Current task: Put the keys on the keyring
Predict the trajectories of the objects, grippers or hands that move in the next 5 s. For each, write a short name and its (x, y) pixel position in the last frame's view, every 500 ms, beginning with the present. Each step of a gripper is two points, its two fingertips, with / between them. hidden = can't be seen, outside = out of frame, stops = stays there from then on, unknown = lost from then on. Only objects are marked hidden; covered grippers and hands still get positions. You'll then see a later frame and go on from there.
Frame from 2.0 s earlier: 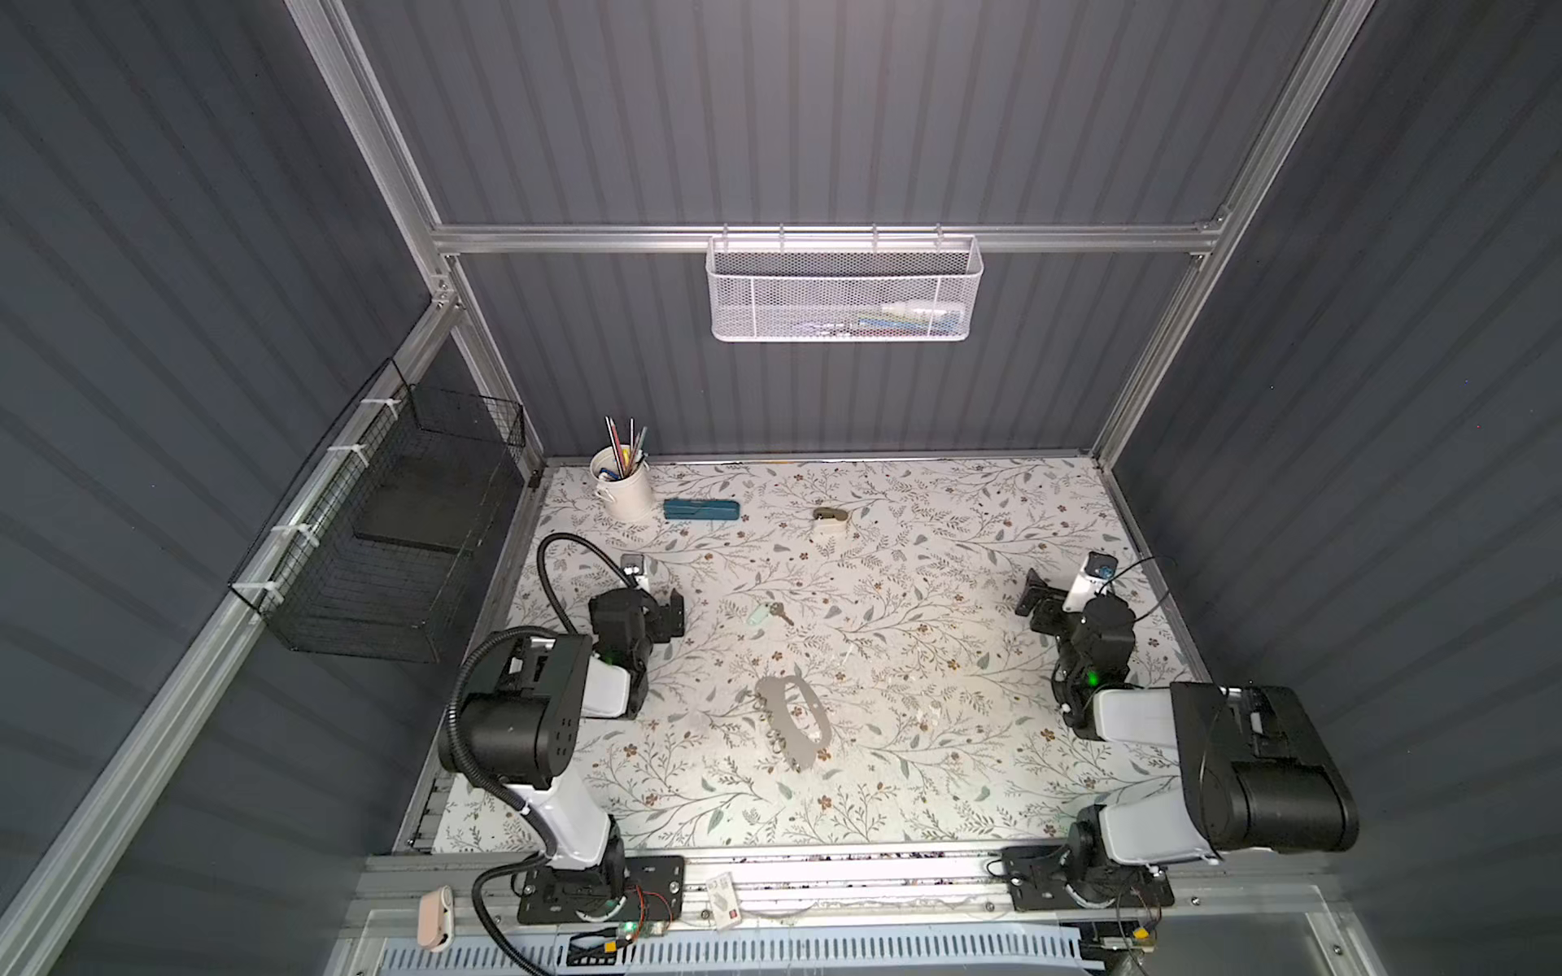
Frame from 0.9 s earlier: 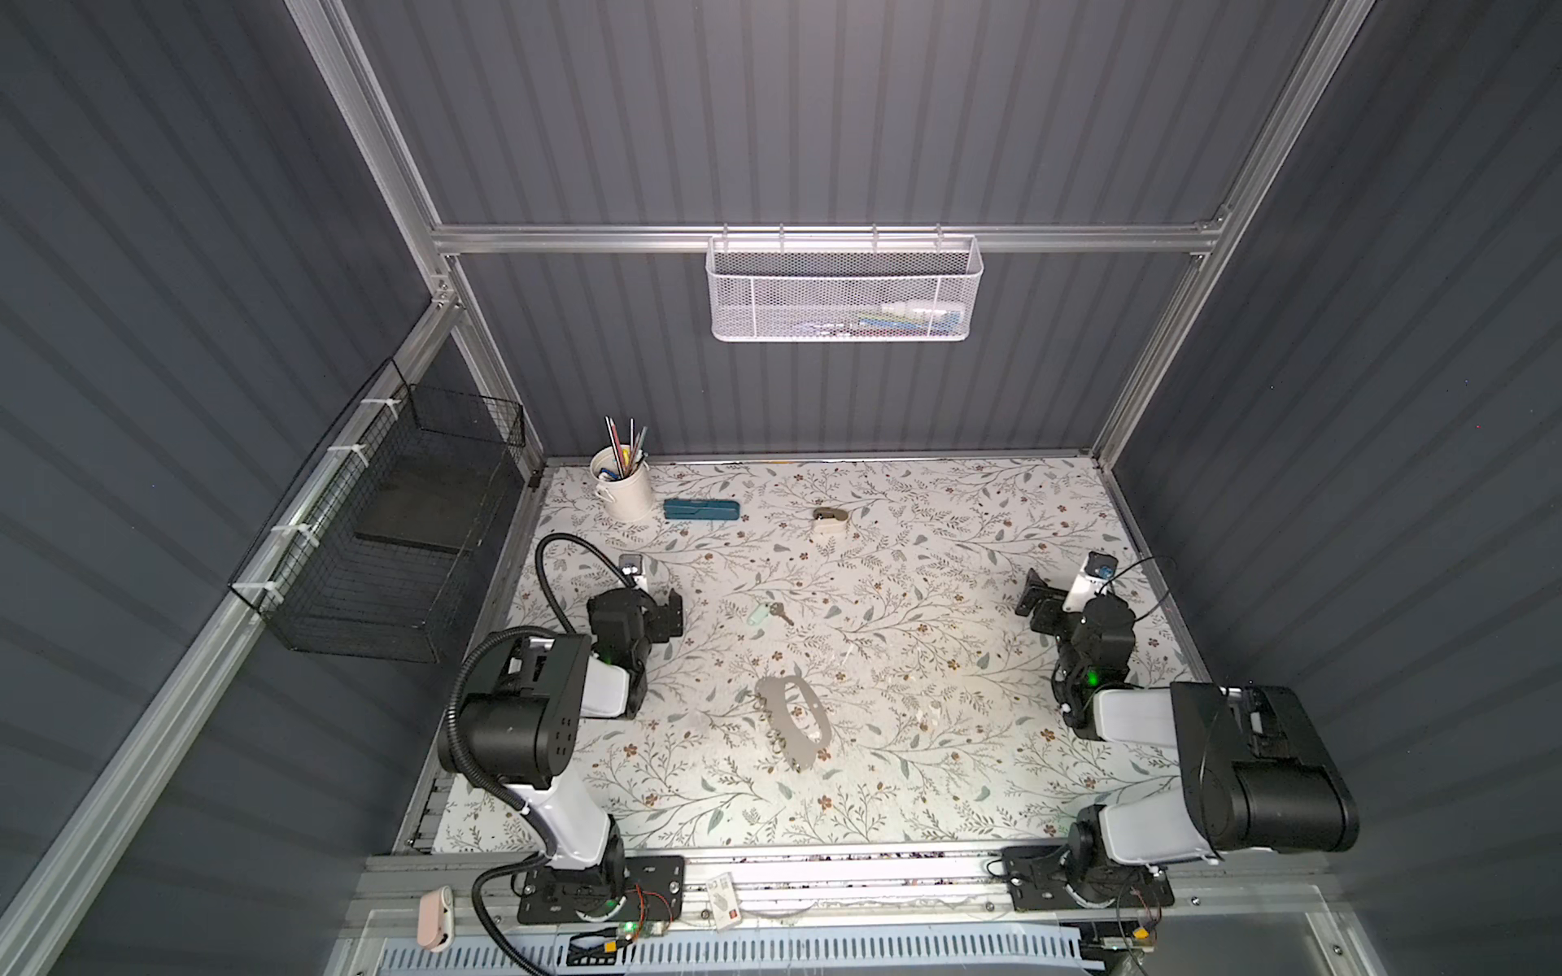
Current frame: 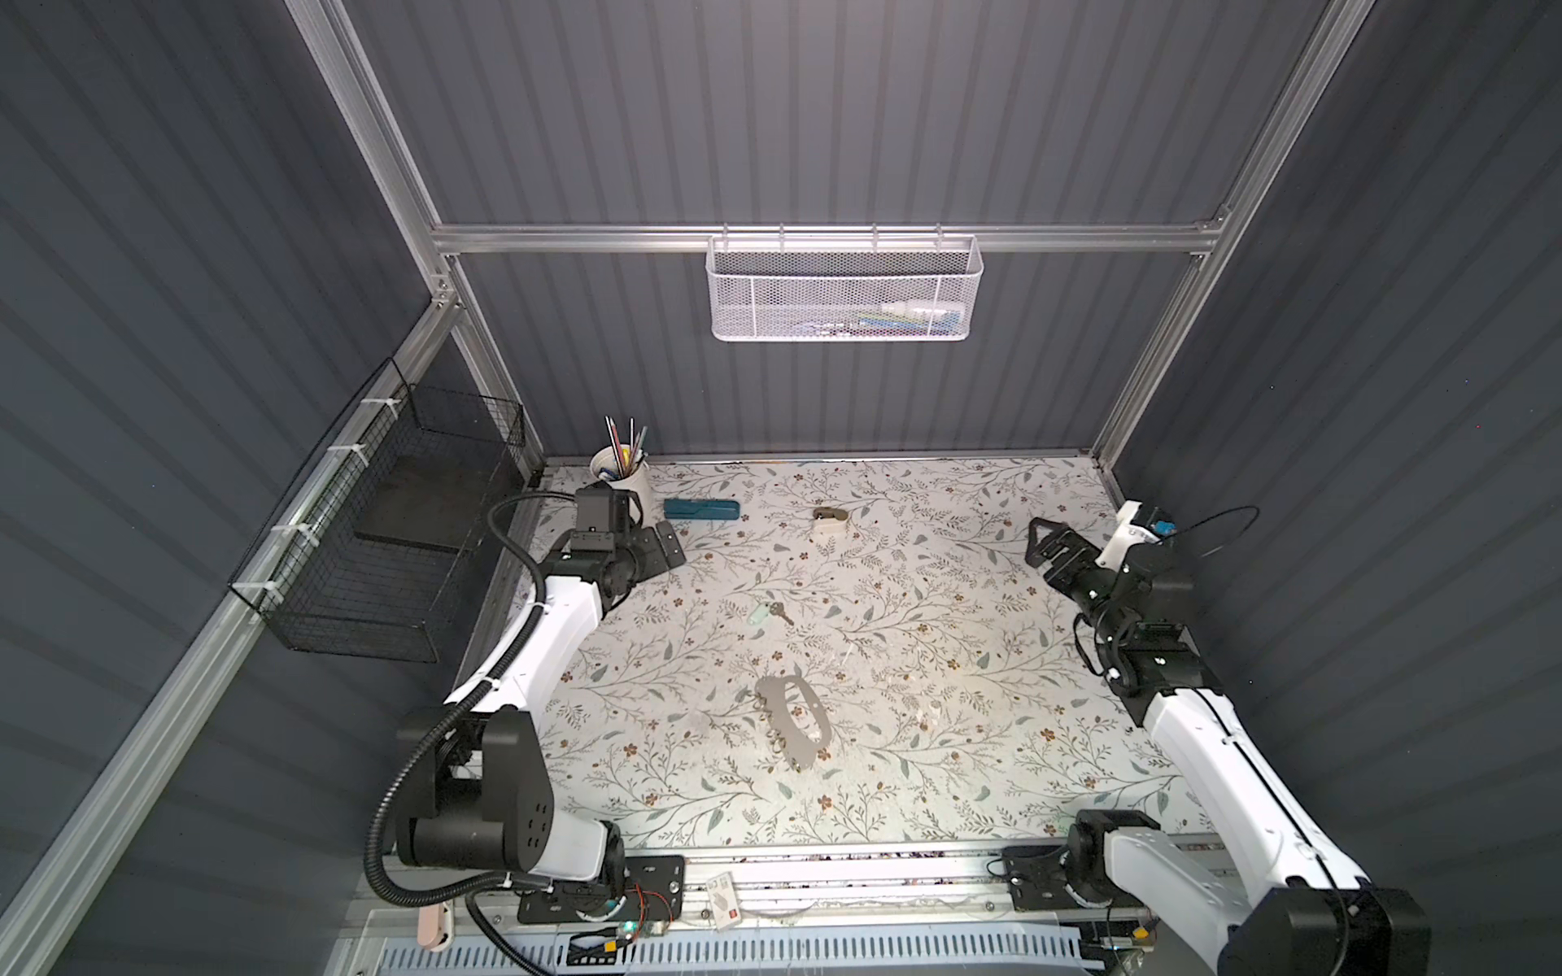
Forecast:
robot's left gripper: (620, 566)/(675, 544) (705, 664)/(752, 654) (730, 692)/(766, 677) (740, 711)/(764, 701) (739, 687)/(760, 685) (729, 701)/(747, 705) (744, 698)/(756, 704) (747, 699)/(759, 706) (755, 689)/(766, 695) (759, 688)/(759, 688) (776, 692)/(787, 695)
robot's right gripper: (1035, 522)/(1079, 552) (953, 563)/(1002, 579) (922, 576)/(975, 581) (916, 580)/(970, 582) (910, 589)/(964, 588) stops

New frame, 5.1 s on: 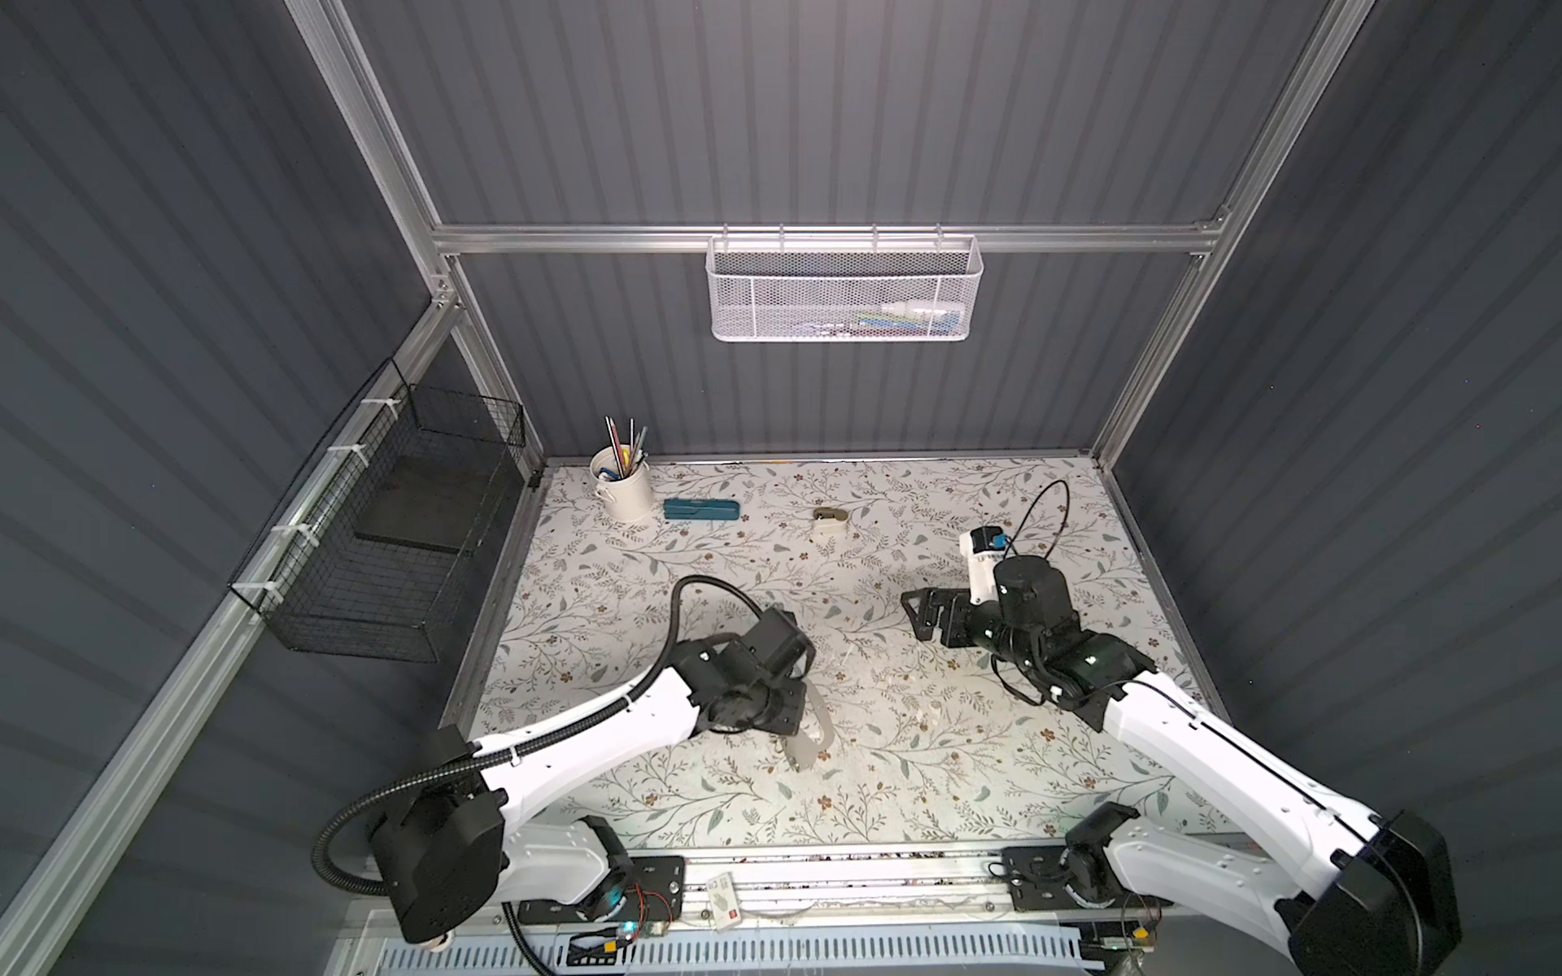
metal plate with keyring: (793, 717) hidden hidden hidden hidden hidden (844, 658) (844, 571) (860, 546) (874, 512) (896, 522)
robot's left gripper: (781, 709)/(794, 712) (796, 774)/(810, 775) (783, 768)/(796, 769) (788, 763)/(797, 764) (788, 760)/(792, 761) (791, 750)/(791, 750) (825, 619)/(826, 619) (842, 548)/(843, 548) (844, 489)/(845, 490) (862, 459)/(862, 460) (867, 458)/(867, 459)
robot's right gripper: (904, 598)/(958, 596) (907, 605)/(960, 603) (912, 612)/(965, 609) (915, 615)/(969, 613) (919, 616)/(972, 614) (921, 619)/(975, 618) (928, 554)/(985, 556) (921, 529)/(969, 523) (915, 480)/(928, 477) (891, 455)/(893, 454) (878, 459)/(878, 457)

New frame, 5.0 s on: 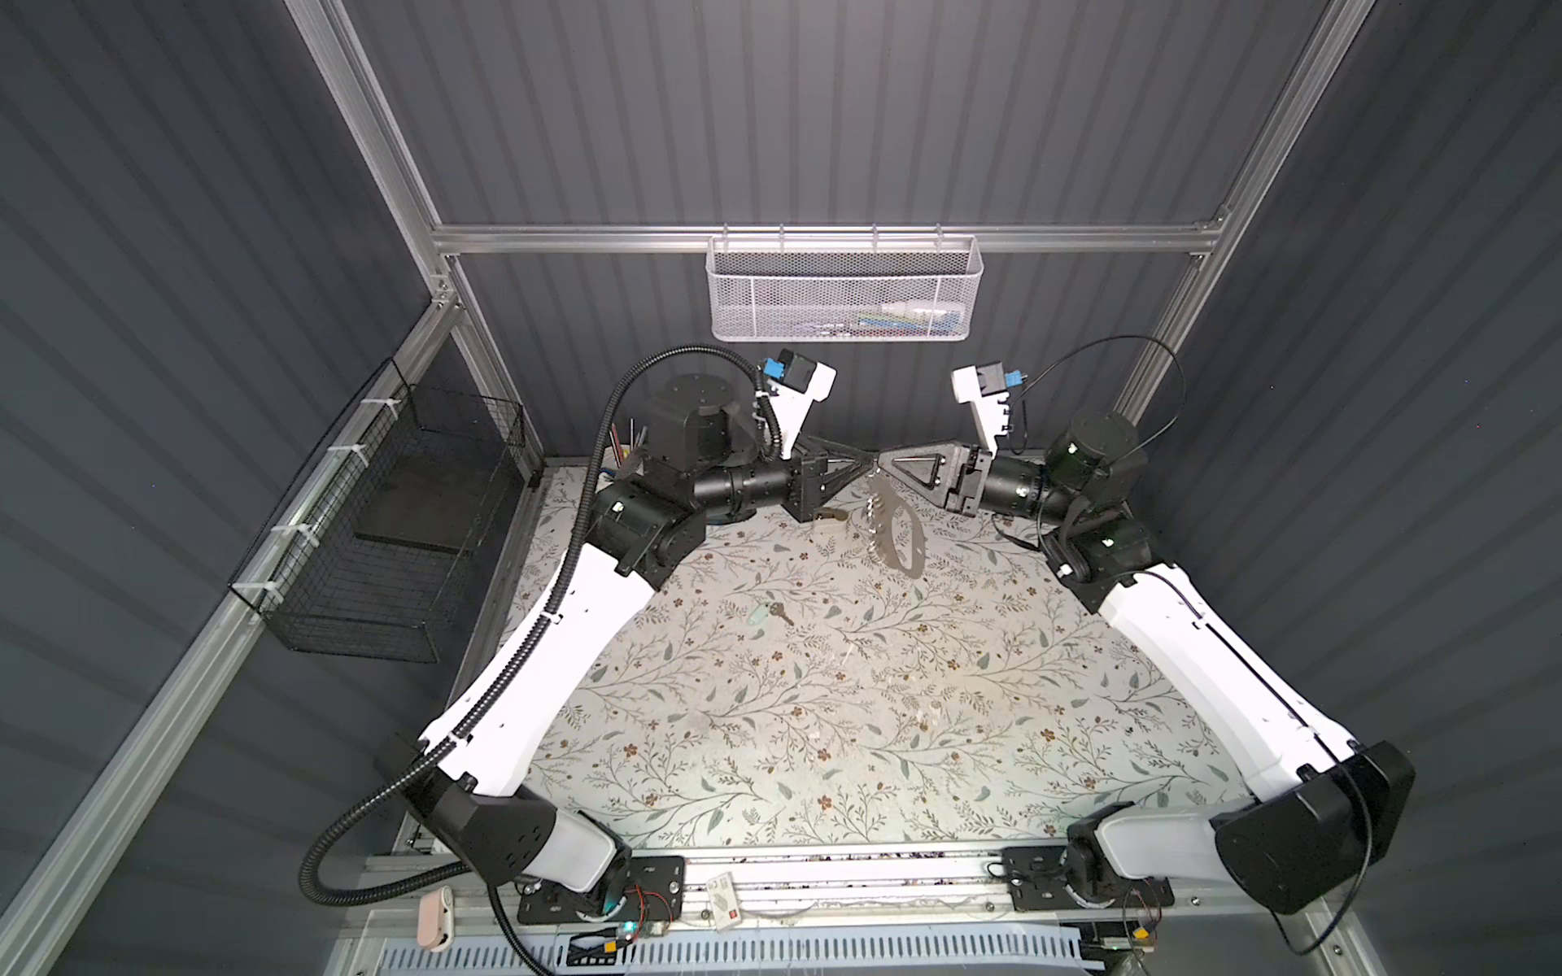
metal plate with keyring: (896, 522) (859, 508) (853, 508) (864, 506) (879, 505) (874, 508) (870, 510) (866, 514) (864, 520) (874, 512) (830, 495)
robot's left gripper: (867, 458)/(867, 459) (870, 458)/(871, 458) (870, 457)/(870, 457) (840, 434)/(851, 438) (843, 436)/(850, 437) (870, 450)/(875, 452) (873, 450)/(874, 450) (872, 457)/(872, 457) (868, 461)/(868, 461) (866, 463)/(867, 463) (824, 456)/(824, 457)
robot's right gripper: (878, 459)/(878, 457) (874, 465)/(874, 464) (873, 465)/(873, 464) (873, 467)/(873, 467) (880, 454)/(880, 453) (880, 453)/(880, 453) (880, 454)/(880, 454) (881, 460)/(882, 457) (901, 459)/(903, 457) (883, 462)/(887, 458) (888, 461)/(917, 462)

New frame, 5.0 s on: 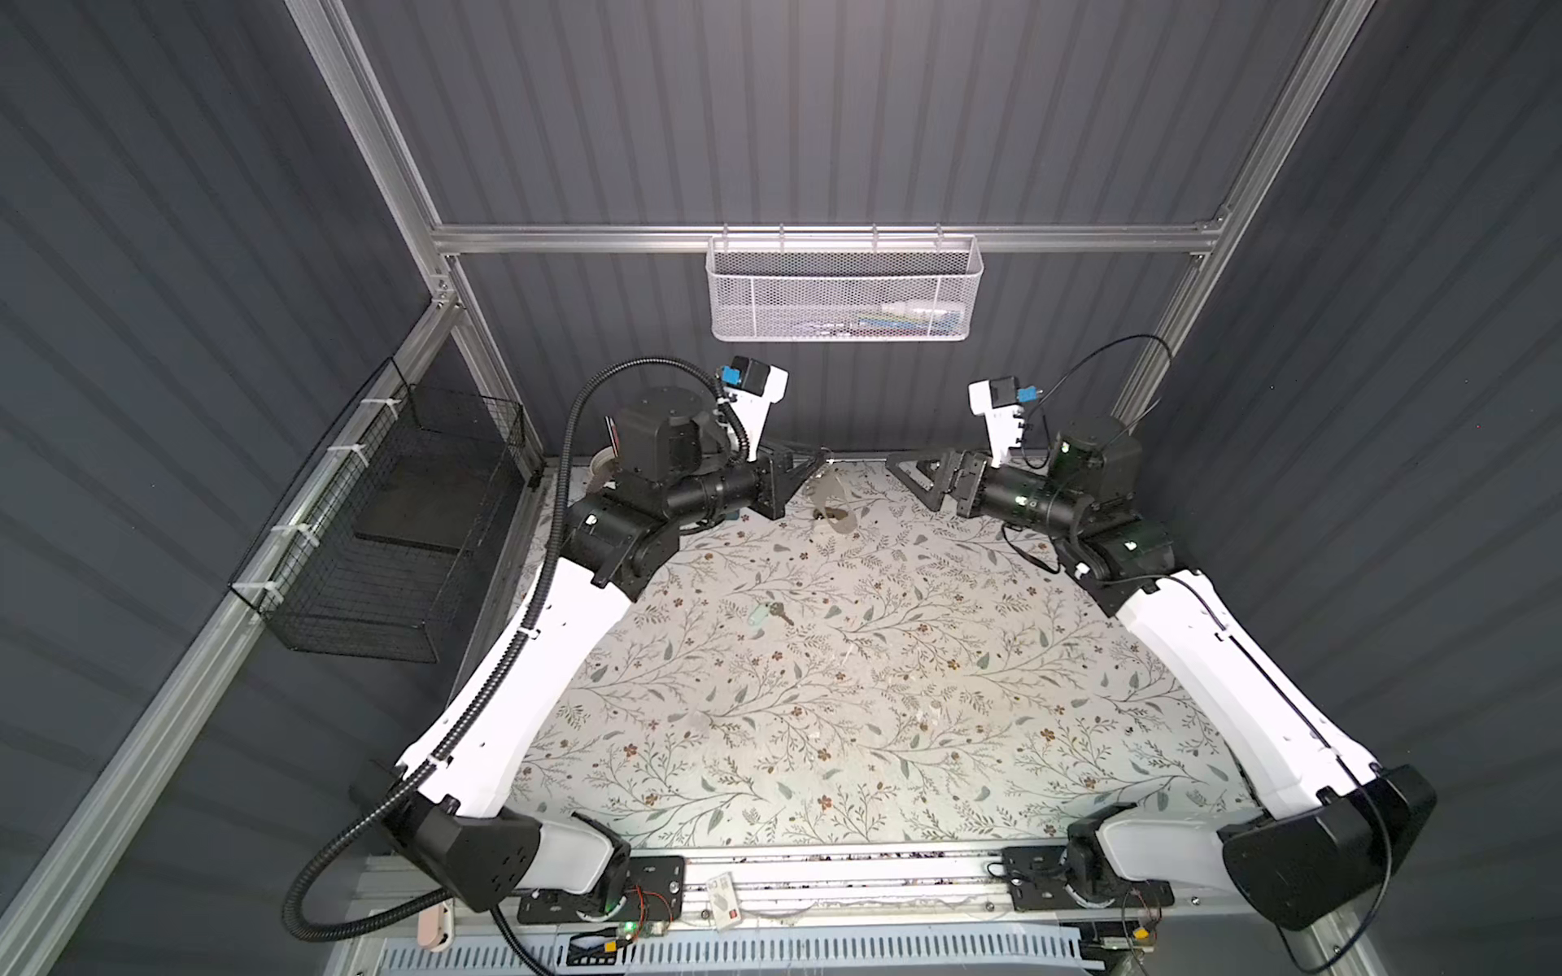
metal plate with keyring: (830, 495) (798, 519) (779, 530) (764, 535) (761, 542) (761, 542) (766, 542) (764, 544) (783, 537) (800, 530) (798, 534)
key with mint-green head: (774, 610) (774, 610) (774, 610) (774, 610) (774, 610) (774, 610) (774, 610) (774, 610) (824, 621) (875, 633) (883, 640)
robot's left gripper: (824, 456)/(824, 457) (802, 469)/(803, 470) (768, 476)/(769, 477) (751, 488)/(752, 489) (749, 499)/(749, 499) (748, 501)/(749, 501) (747, 503)/(748, 504) (744, 504)/(744, 504) (750, 499)/(750, 500) (788, 487)/(789, 487) (789, 487)/(789, 487)
robot's right gripper: (888, 461)/(917, 462) (852, 486)/(888, 499) (790, 501)/(827, 516) (759, 567)/(782, 563) (761, 604)/(771, 599) (765, 605)/(772, 601) (763, 607)/(769, 603) (767, 604)/(767, 604) (805, 585)/(806, 585) (885, 639)/(885, 639) (888, 600)/(889, 600)

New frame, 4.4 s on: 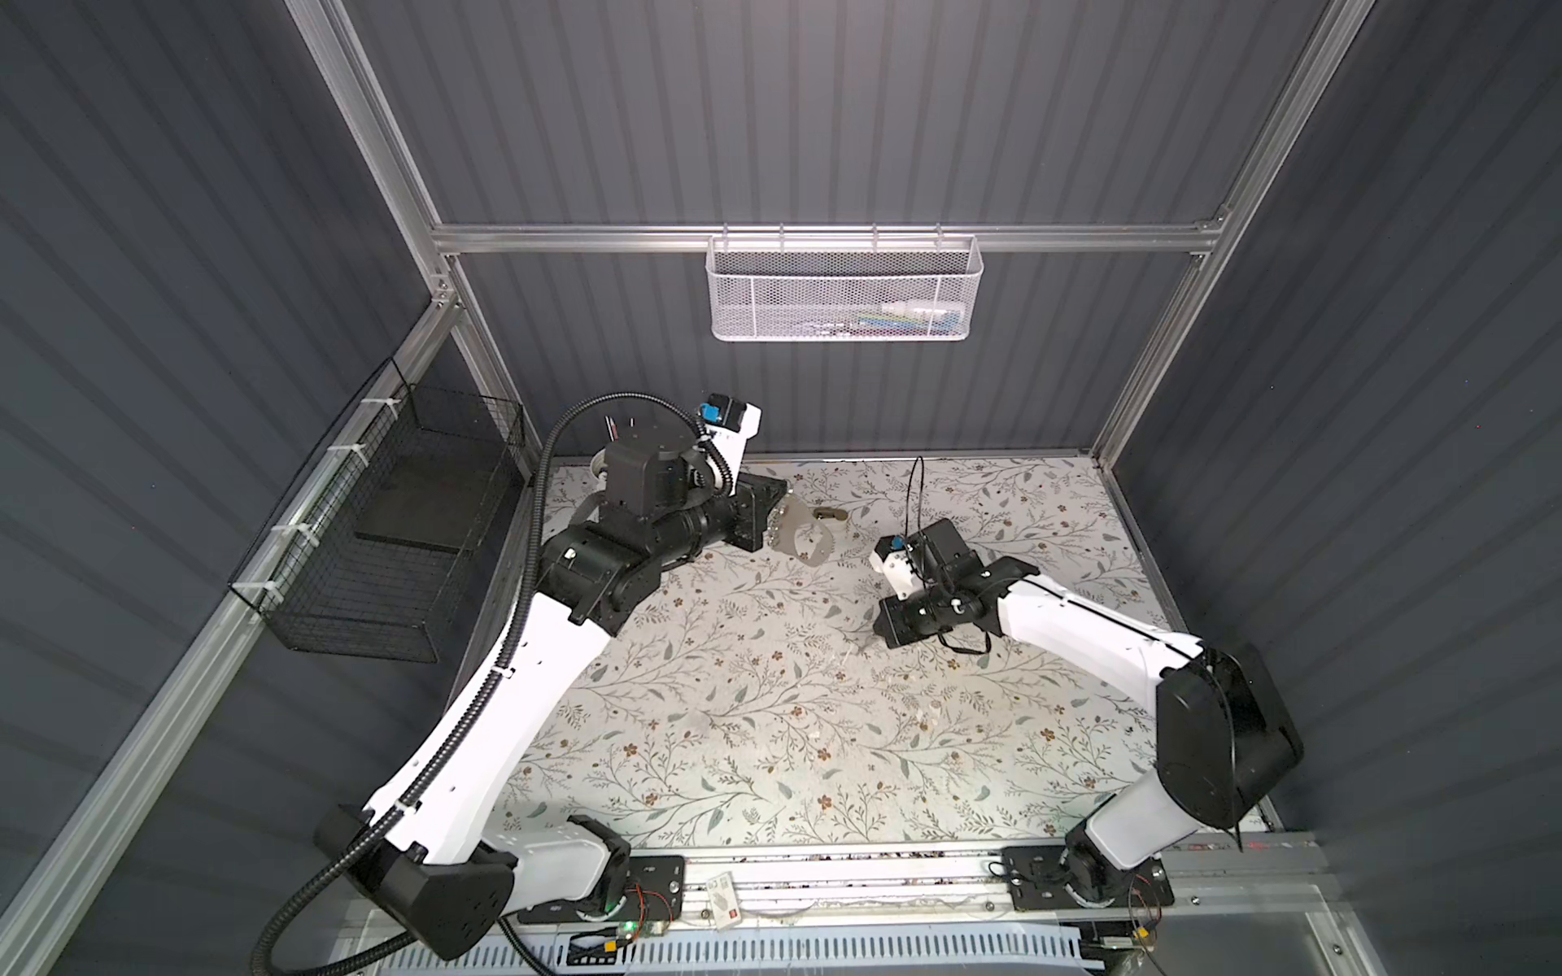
key with mint-green head: (874, 632) (881, 638) (888, 645) (896, 651) (898, 669) stops
robot's right gripper: (876, 629)/(876, 629) (891, 613)/(891, 613) (893, 617)/(894, 617) (902, 662)/(904, 662) (903, 679)/(914, 678) (879, 647)/(931, 646) (893, 661)/(923, 665) (903, 685)/(920, 692) (904, 682)/(915, 686) stops

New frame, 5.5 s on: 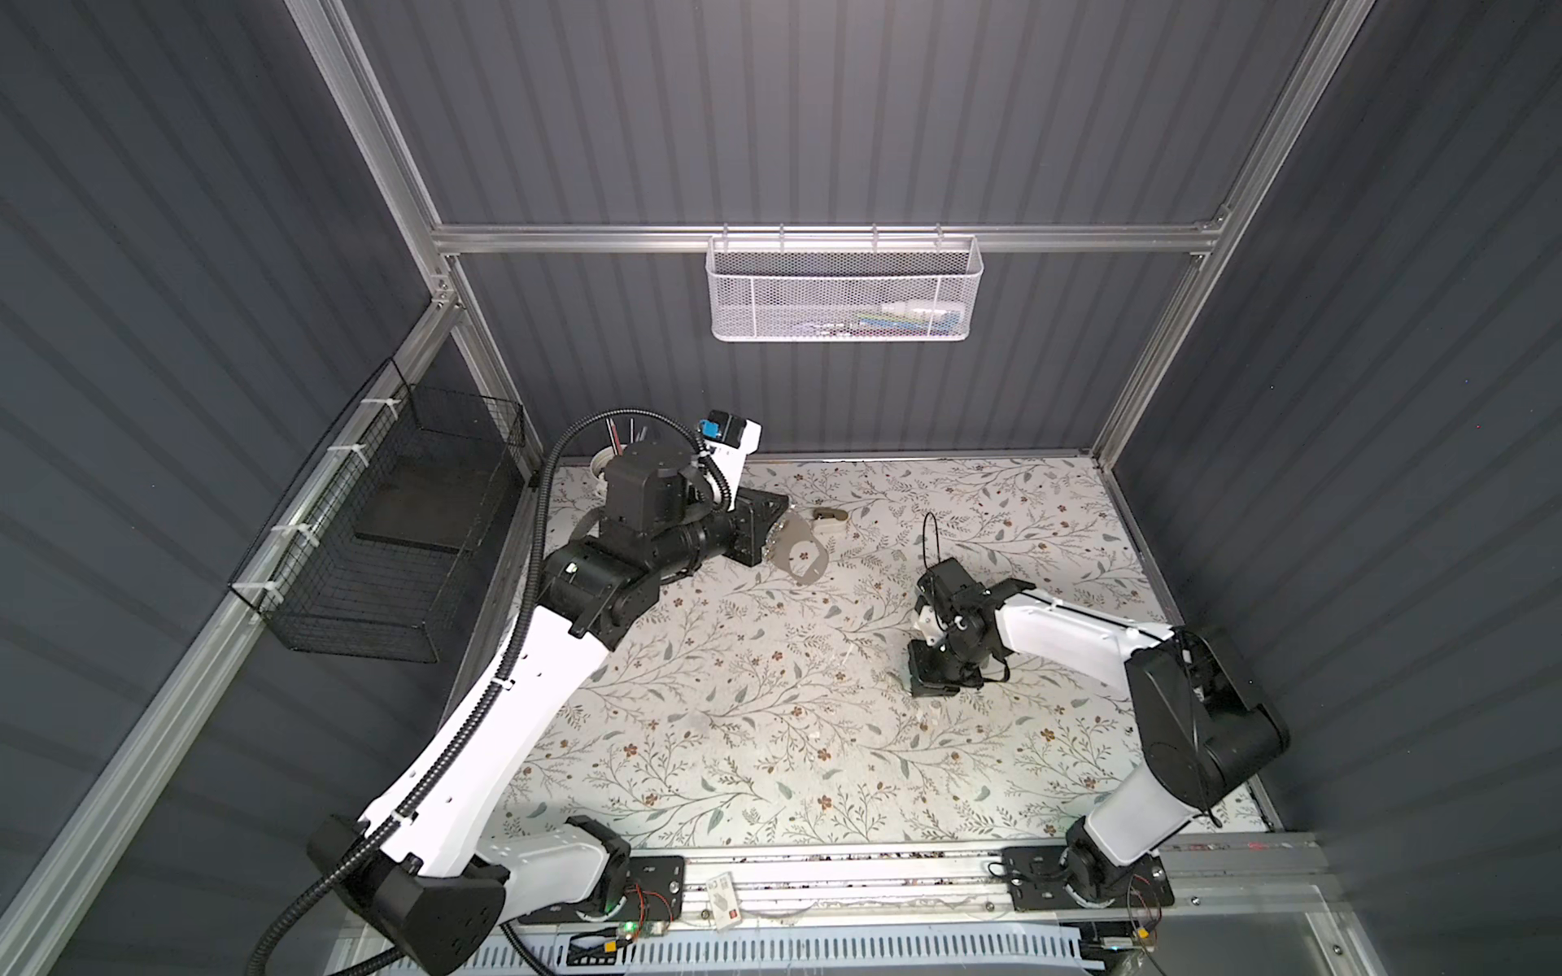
key with mint-green head: (908, 676) (918, 708) (920, 710) (920, 710) (920, 710) (920, 710) (922, 710) (935, 697) (950, 639) (927, 556) (893, 503)
robot's left gripper: (786, 502)/(787, 503) (783, 514)/(784, 514) (780, 512)/(781, 513) (787, 515)/(788, 515) (788, 507)/(789, 508) (788, 508)/(789, 508) (788, 508)/(789, 508) (788, 508)/(789, 508) (789, 501)/(790, 502) (808, 490)/(808, 491) (818, 480)/(818, 481)
robot's right gripper: (915, 693)/(916, 693) (932, 728)/(932, 728) (929, 705)/(946, 703) (931, 716)/(953, 724) (930, 717)/(945, 726) (926, 719)/(937, 725) (927, 723)/(933, 726) (940, 720)/(941, 720) (960, 647)/(961, 647) (932, 548)/(932, 548) (885, 482)/(886, 481)

